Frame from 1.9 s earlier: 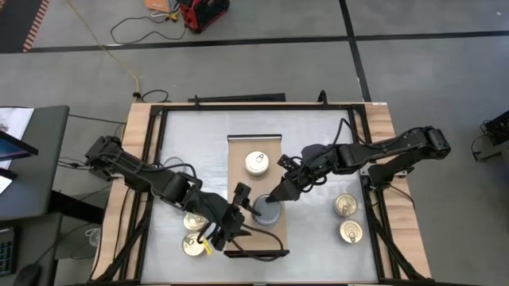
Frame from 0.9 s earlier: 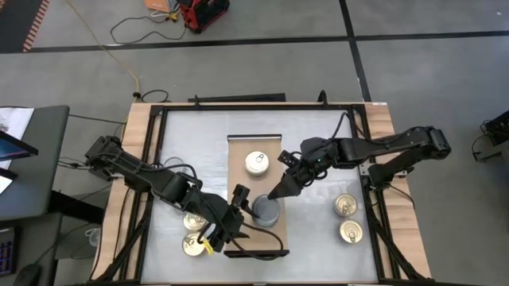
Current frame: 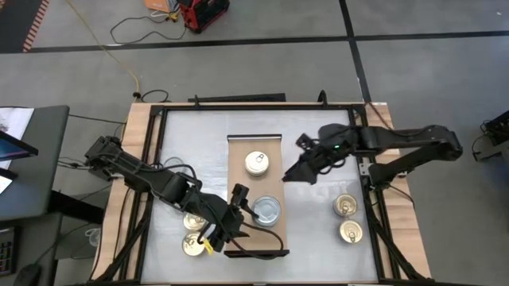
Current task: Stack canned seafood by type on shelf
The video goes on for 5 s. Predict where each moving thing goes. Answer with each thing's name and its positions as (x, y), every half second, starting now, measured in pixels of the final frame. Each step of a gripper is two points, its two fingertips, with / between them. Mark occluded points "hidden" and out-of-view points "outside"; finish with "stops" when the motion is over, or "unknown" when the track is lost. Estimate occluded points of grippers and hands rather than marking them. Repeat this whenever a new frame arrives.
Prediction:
gold pull-tab can: hidden hidden (162, 188) (162, 188) (162, 188) (162, 188) (169, 186) (170, 185) (171, 184) (173, 184) (177, 182)
robot's left gripper: (258, 216)/(250, 234) (254, 213)/(247, 231) (222, 194)/(222, 212) (187, 158)/(196, 170) (175, 165)/(179, 179) (169, 167)/(169, 180) (179, 169)/(179, 182) (185, 162)/(187, 175) (164, 167)/(175, 174) (165, 176)/(176, 182) (172, 181)/(179, 187)
robot's right gripper: (282, 181)/(284, 175) (298, 180)/(300, 171) (306, 191)/(309, 180) (299, 193)/(302, 180) (301, 194)/(304, 180) (302, 196)/(305, 182) (301, 196)/(304, 183) (301, 197)/(304, 183) (299, 199)/(301, 185) stops

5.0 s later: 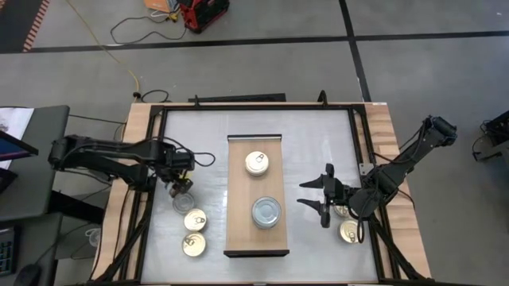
gold pull-tab can: (177, 182) (185, 177) (193, 156) (217, 156) (242, 157) (256, 159) stops
robot's left gripper: (172, 181)/(179, 187) (176, 174)/(182, 181) (187, 150)/(194, 157) (220, 148)/(223, 154) (242, 148)/(245, 153) (250, 153)/(253, 157) (247, 151)/(253, 158) (243, 150)/(249, 159) (238, 139)/(242, 153) (194, 153)/(202, 165) (182, 148)/(190, 157)
robot's right gripper: (298, 200)/(300, 185) (298, 200)/(300, 185) (298, 199)/(300, 185) (294, 193)/(297, 179) (293, 184)/(296, 171) (292, 184)/(295, 171) (292, 185)/(295, 171) (293, 187)/(295, 173) (293, 187)/(295, 174) (294, 190)/(296, 176) (292, 192)/(294, 178)

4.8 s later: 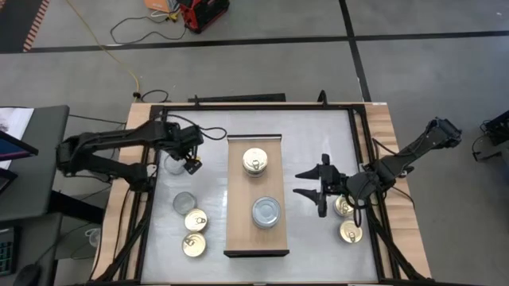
silver can: (175, 164) (175, 164) (175, 164) (175, 164) (177, 163) (178, 162) (180, 162) (180, 161) (182, 158) (186, 155) (190, 153)
robot's left gripper: (184, 152)/(193, 162) (181, 149)/(186, 156) (177, 147)/(178, 153) (181, 154)/(181, 158) (183, 152)/(182, 153) (196, 142)/(196, 142) (188, 152)/(188, 153) (190, 150)/(188, 154) (190, 151)/(189, 153) (204, 146)/(204, 146) (215, 133)/(215, 133)

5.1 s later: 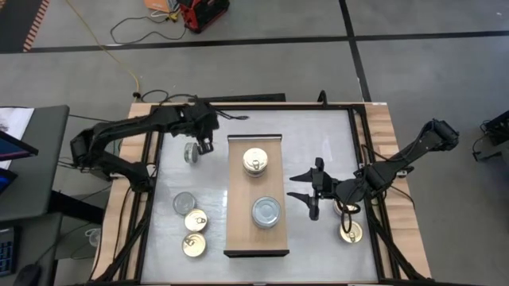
silver can: (191, 153) (189, 162) (188, 168) (190, 161) (195, 167) (208, 185) (225, 201) (246, 203) (259, 205) (260, 202) (262, 205)
robot's left gripper: (209, 131)/(209, 131) (188, 148)/(198, 156) (180, 161)/(191, 170) (186, 162)/(190, 166) (191, 162)/(194, 166) (205, 182)/(203, 186) (223, 198)/(220, 202) (246, 199)/(245, 204) (255, 198)/(256, 204) (255, 195)/(256, 202) (257, 192)/(258, 200)
robot's right gripper: (288, 193)/(290, 179) (289, 197)/(291, 183) (289, 200)/(291, 186) (290, 201)/(291, 186) (291, 202)/(292, 187) (292, 196)/(294, 182) (294, 195)/(296, 181) (297, 197)/(299, 182) (300, 201)/(301, 186) (300, 201)/(301, 186) (285, 210)/(287, 193)

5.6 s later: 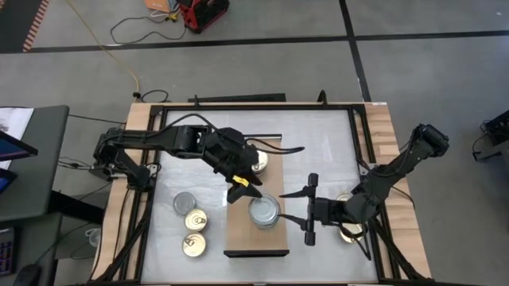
robot's left gripper: (261, 185)/(261, 195) (250, 192)/(247, 207) (251, 196)/(248, 210) (249, 193)/(247, 207) (201, 187)/(203, 200) (192, 192)/(194, 202) (203, 196)/(203, 207) (204, 190)/(205, 200) (194, 193)/(196, 203) (182, 182)/(187, 191) (186, 186)/(189, 195)
robot's right gripper: (279, 215)/(280, 197) (288, 218)/(291, 200) (289, 219)/(291, 201) (291, 223)/(293, 205) (304, 221)/(307, 204) (304, 197)/(309, 183) (297, 177)/(302, 164) (300, 158)/(305, 147) (298, 151)/(302, 141) (296, 155)/(299, 145) (296, 166)/(299, 155)

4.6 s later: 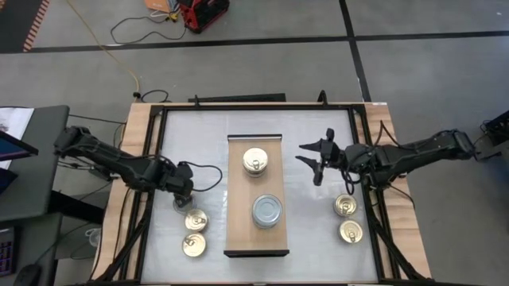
gold pull-tab can: (196, 220) (196, 220) (196, 220) (196, 220) (197, 213) (199, 201) hidden hidden hidden hidden hidden
robot's left gripper: (181, 180)/(186, 189) (190, 190)/(192, 198) (202, 202)/(203, 207) (202, 206)/(202, 211) (203, 200)/(203, 201) (200, 187)/(200, 187) (197, 170)/(197, 170) (201, 179)/(210, 188) (200, 186)/(212, 197) (191, 179)/(204, 191) (197, 171)/(210, 182)
robot's right gripper: (296, 156)/(299, 146) (296, 168)/(299, 157) (293, 172)/(295, 162) (293, 171)/(295, 160) (293, 171)/(295, 160) (293, 171)/(295, 160) (293, 171)/(295, 160) (293, 173)/(295, 162) (293, 174)/(295, 164) (294, 179)/(295, 168) (294, 179)/(295, 168)

